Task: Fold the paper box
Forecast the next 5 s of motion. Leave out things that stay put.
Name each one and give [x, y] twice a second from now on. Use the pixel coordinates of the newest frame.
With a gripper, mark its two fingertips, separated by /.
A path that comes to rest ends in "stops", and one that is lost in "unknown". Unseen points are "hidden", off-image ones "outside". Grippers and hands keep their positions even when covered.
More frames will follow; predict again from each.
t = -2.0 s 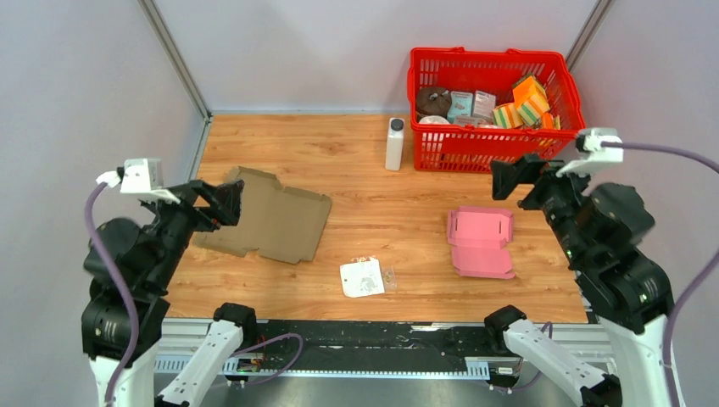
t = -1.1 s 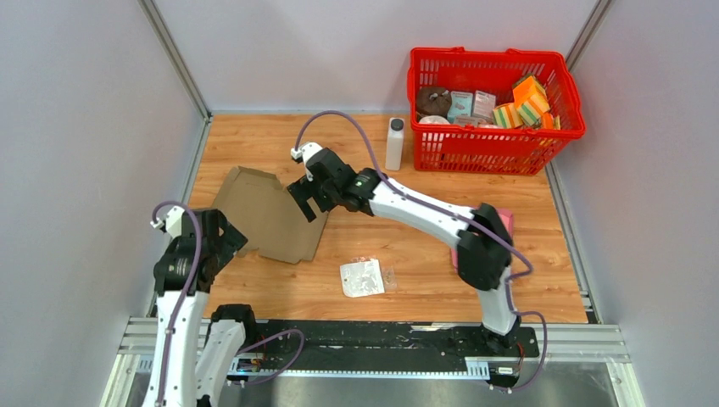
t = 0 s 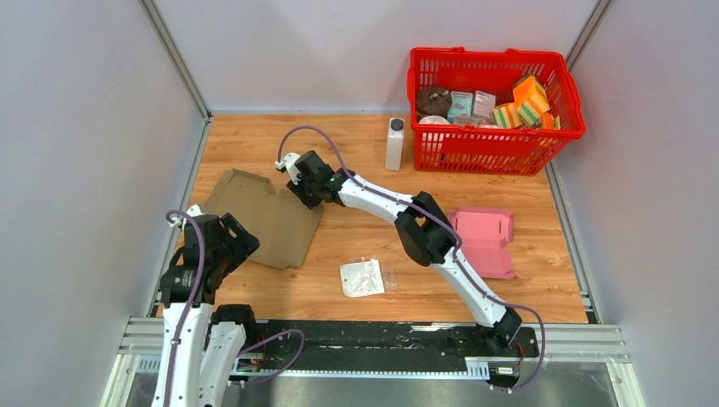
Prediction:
brown cardboard box: [261, 219] [286, 208] [329, 217] [332, 216] [336, 215] [340, 223] [346, 208] [347, 206] [337, 200] stops
white plastic packet: [362, 278] [362, 278] [362, 278] [362, 278] [362, 278] [355, 288] [354, 289] [353, 290] stops
robot's left gripper: [235, 257]/[255, 239] [233, 242]/[248, 218] [250, 229]/[262, 207] [268, 207]/[283, 196] [282, 212]/[283, 211] [289, 196]/[289, 196] [298, 175]/[298, 175] [306, 174]/[306, 174] [306, 163]/[306, 163] [306, 133]/[312, 134] [333, 121]/[333, 121]
robot's right gripper: [306, 200]/[310, 196] [340, 204]/[340, 204] [378, 226]/[378, 226] [382, 227]/[383, 226] [381, 227]/[382, 226] [359, 198]/[377, 186] [339, 160]/[351, 142] [339, 165]/[346, 149] [344, 151]/[344, 150] [355, 147]/[355, 147] [356, 149]/[356, 148]

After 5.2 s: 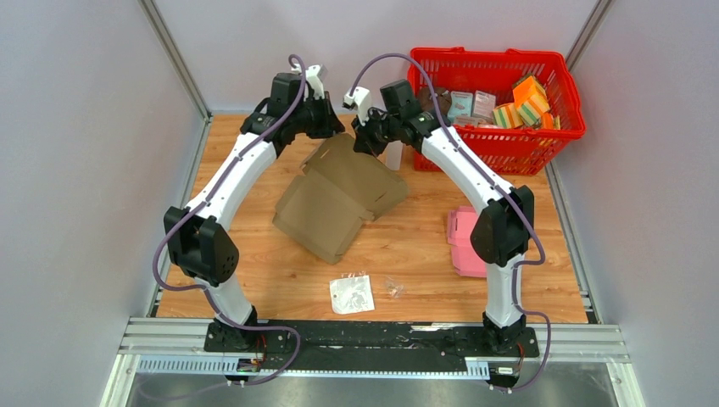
brown cardboard box: [339, 197] [334, 194] [328, 189] [328, 184] [328, 184] [328, 184] [328, 181] [327, 177] [325, 187] [324, 190] [321, 192]
robot's left gripper: [344, 128]/[344, 128] [347, 137]/[348, 137] [341, 141]/[342, 141] [327, 158]/[332, 158] [289, 155]/[289, 155] [296, 147]/[296, 147] [314, 167]/[314, 167] [313, 136]/[324, 137] [319, 129]/[326, 130] [336, 133]/[337, 133] [333, 152]/[340, 153]
robot's right gripper: [357, 148]/[357, 148] [356, 153]/[356, 153] [356, 144]/[356, 144] [356, 144]/[356, 144] [357, 146]/[357, 146] [356, 145]/[357, 145] [355, 145]/[356, 145] [351, 139]/[351, 139] [346, 145]/[346, 145] [348, 146]/[348, 146] [342, 148]/[342, 148]

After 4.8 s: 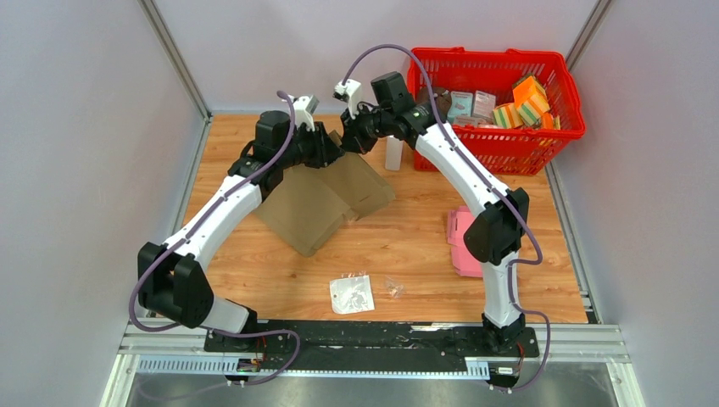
brown cardboard box: [321, 192] [321, 192] [322, 188] [333, 186] [335, 184] [333, 187] stops
robot's left gripper: [339, 151]/[343, 151] [290, 146]/[313, 149] [289, 146]/[315, 151] [295, 140]/[295, 140] [287, 153]/[287, 153] [282, 162]/[282, 162] stops
robot's right gripper: [342, 148]/[342, 148] [341, 146]/[341, 146] [340, 145]/[340, 145] [338, 141]/[340, 139] [346, 125]/[378, 124] [340, 115]/[350, 140] [336, 133]/[339, 145] [335, 133]/[336, 140] [333, 130]/[336, 141] [336, 127]/[337, 137] [336, 130]/[337, 135]

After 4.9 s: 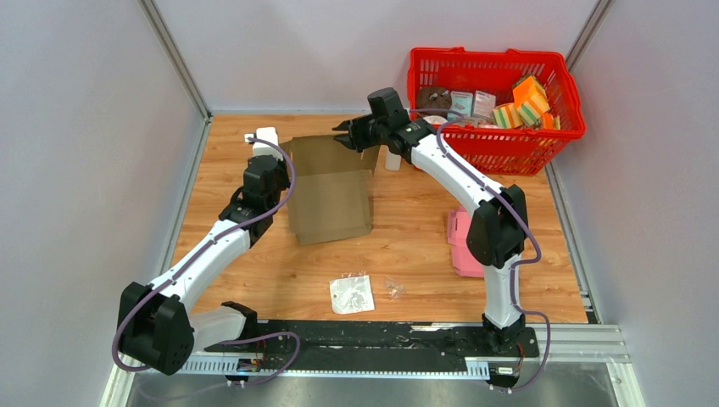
brown cardboard box: [330, 189] [327, 181] [326, 176] [329, 178] [331, 180] [331, 180] [331, 180] [333, 180] [336, 180] [343, 184] [345, 186]
robot's left gripper: [278, 164]/[278, 164] [277, 165]/[277, 165] [266, 177]/[273, 175] [270, 192]/[274, 190] [264, 193]/[274, 189] [278, 175]/[287, 172] [273, 180]/[285, 177] [270, 179]/[276, 176] [282, 178]/[286, 176] [288, 182]/[294, 180] [292, 182]/[299, 180]
robot's right gripper: [336, 129]/[337, 136] [334, 131]/[334, 132] [323, 130]/[323, 130] [322, 142]/[322, 142] [325, 144]/[325, 144] stops

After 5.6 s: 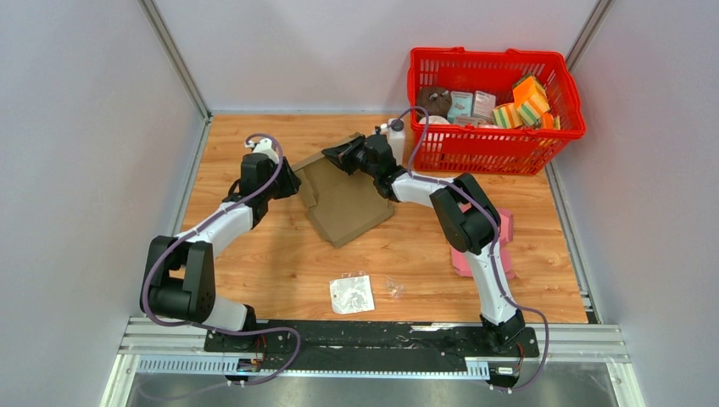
brown cardboard box: [345, 190] [339, 187] [340, 188] [335, 194] [332, 197] stops
robot's left gripper: [292, 182]/[300, 180] [288, 184]/[297, 182] [292, 186]/[300, 184] [288, 178]/[288, 178] [286, 178]/[286, 178] [287, 183]/[287, 183] stops
robot's right gripper: [326, 150]/[327, 150] [325, 149]/[326, 149] [326, 151]/[326, 151] [325, 151]/[325, 151] [325, 156]/[325, 156] [340, 166]/[355, 175] [351, 150]/[369, 148] [348, 161]/[362, 159] [343, 157]/[357, 157] [345, 152]/[345, 152] [356, 175]/[366, 175]

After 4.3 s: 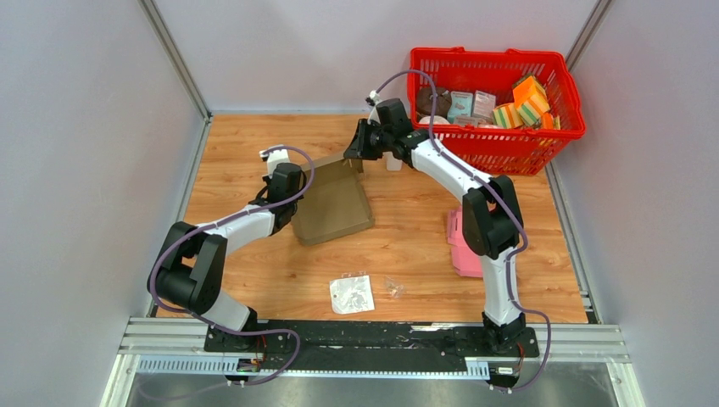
robot's right gripper: [346, 155]/[349, 155] [350, 163]/[362, 165] [356, 171]/[356, 171] [362, 174]/[362, 174] [351, 173]/[351, 173] [350, 185]/[350, 185] [365, 193]/[365, 193] [369, 187]/[379, 185] [352, 165]/[358, 163] [349, 171]/[349, 171] [374, 162]/[380, 160]

